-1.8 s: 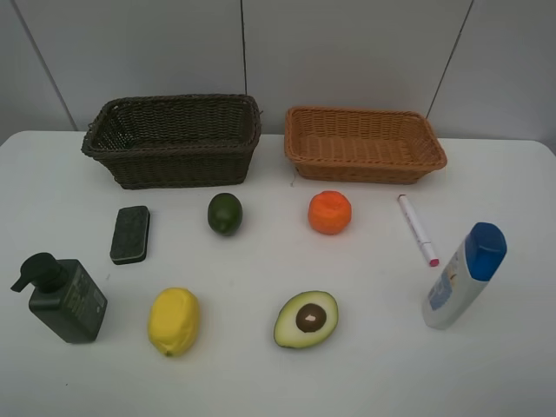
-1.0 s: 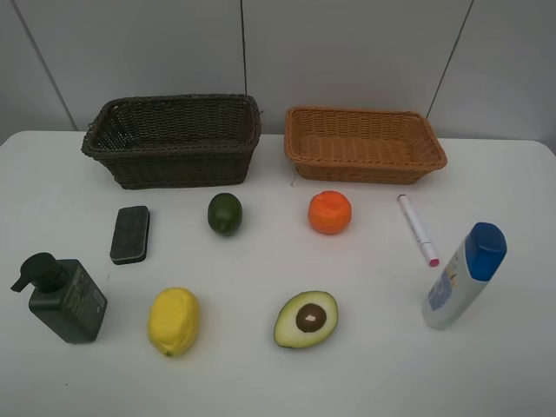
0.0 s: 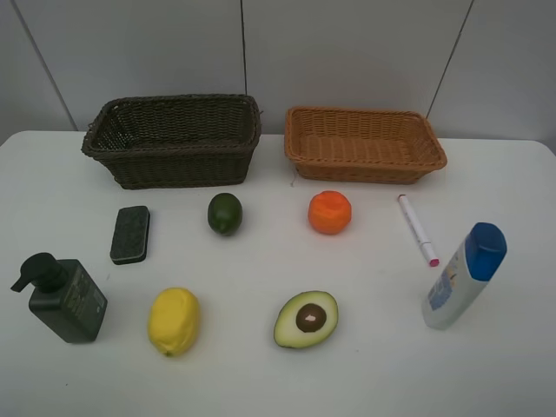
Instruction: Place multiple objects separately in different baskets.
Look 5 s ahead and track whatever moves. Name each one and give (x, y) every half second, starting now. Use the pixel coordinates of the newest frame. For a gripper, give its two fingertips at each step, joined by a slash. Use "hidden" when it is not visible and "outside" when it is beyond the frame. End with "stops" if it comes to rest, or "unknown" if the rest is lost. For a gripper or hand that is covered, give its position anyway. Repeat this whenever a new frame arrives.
dark pump bottle: (64, 298) (64, 298) (64, 298) (64, 298) (65, 300) (59, 244) (113, 109) (132, 114) (137, 129) stops
left gripper: outside outside (17, 291)/(89, 290) (25, 294)/(98, 293) (34, 302)/(82, 302) (27, 248)/(69, 250) (89, 111)/(124, 112) (112, 107)/(138, 108) (104, 107)/(144, 104) (61, 98)/(120, 90) (34, 172)/(100, 160)

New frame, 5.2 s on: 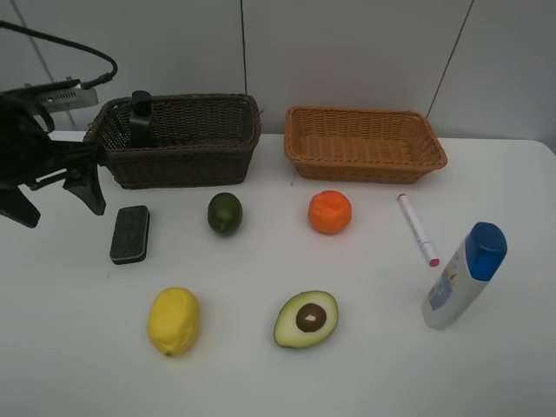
black and blue eraser: (130, 235) (130, 235) (132, 204) (135, 149) (142, 105) (169, 121) (197, 138) (221, 152) stops
left gripper: (34, 227)/(101, 214) (79, 235)/(136, 225) (103, 208)/(152, 200) (110, 153)/(155, 147) (117, 104)/(157, 100) (117, 88)/(163, 84) (118, 73)/(169, 69) (106, 66)/(159, 62) (8, 126)/(35, 121) (40, 220)/(90, 221) (83, 318)/(159, 324)

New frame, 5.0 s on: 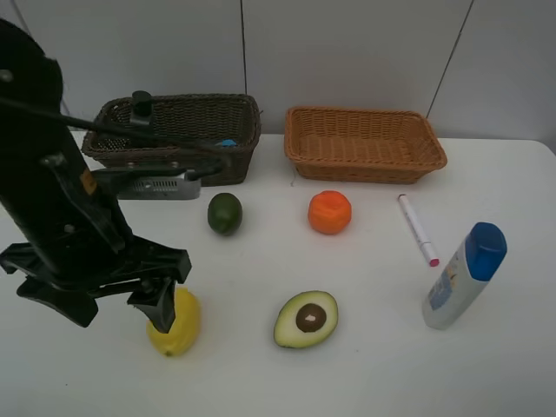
yellow lemon: (174, 321) (172, 321) (172, 308) (222, 233) (318, 140) (344, 126) (329, 140) (321, 148) stops
left gripper: (86, 326)/(165, 332) (126, 337)/(191, 342) (141, 333)/(190, 338) (191, 255)/(236, 264) (295, 159)/(331, 165) (300, 126)/(346, 133) (272, 65)/(331, 67) (209, 119)/(274, 124) (181, 198)/(240, 202) (203, 220)/(253, 216) (207, 231)/(245, 228)

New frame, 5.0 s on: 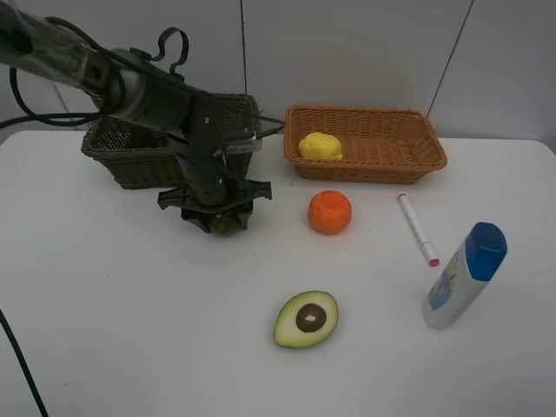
dark green lime: (225, 215) (262, 178) (300, 140) (336, 123) (369, 132) (403, 141) (408, 144) stops
left gripper: (208, 232)/(244, 228) (248, 190)/(279, 189) (288, 148)/(313, 150) (278, 125)/(305, 128) (202, 127)/(242, 129) (126, 129)/(180, 129) (0, 135)/(74, 137) outside outside outside outside

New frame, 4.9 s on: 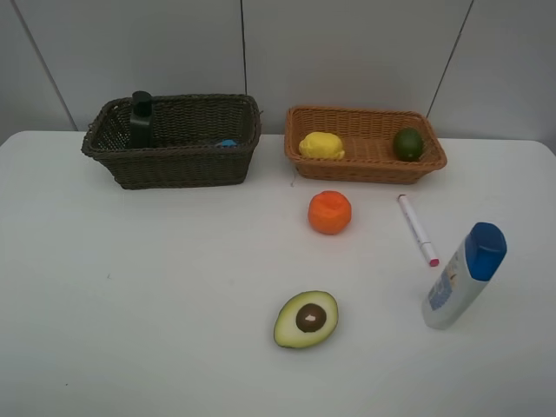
white marker with pink ends: (419, 230) (419, 230) (419, 230) (419, 230) (419, 230) (415, 230) (417, 146) (299, 47) (216, 89) (176, 127) (162, 135)
right gripper: outside outside (542, 165)/(554, 161) (427, 201)/(490, 194) (403, 231)/(454, 220) (403, 241)/(427, 233) (410, 157)/(426, 152) (293, 56)/(308, 54) (206, 85)/(222, 81) (201, 98)/(241, 85) (262, 129)/(317, 108)

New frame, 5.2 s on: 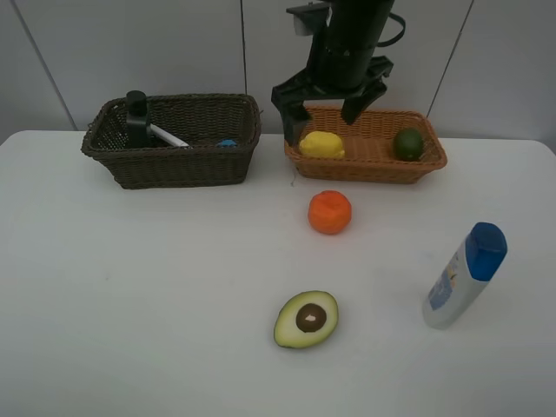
orange fruit: (329, 212) (329, 212) (329, 212) (325, 215) (317, 204) (278, 134) (244, 79) (231, 99) (241, 101) (289, 105) (312, 123)
right gripper: (291, 145)/(347, 123) (293, 183)/(347, 164) (296, 218)/(346, 201) (298, 238)/(345, 219) (296, 223)/(338, 207) (254, 145)/(297, 140) (218, 83)/(261, 87) (211, 103)/(249, 105) (221, 105)/(259, 106) (270, 99)/(310, 100) (295, 101)/(337, 102)

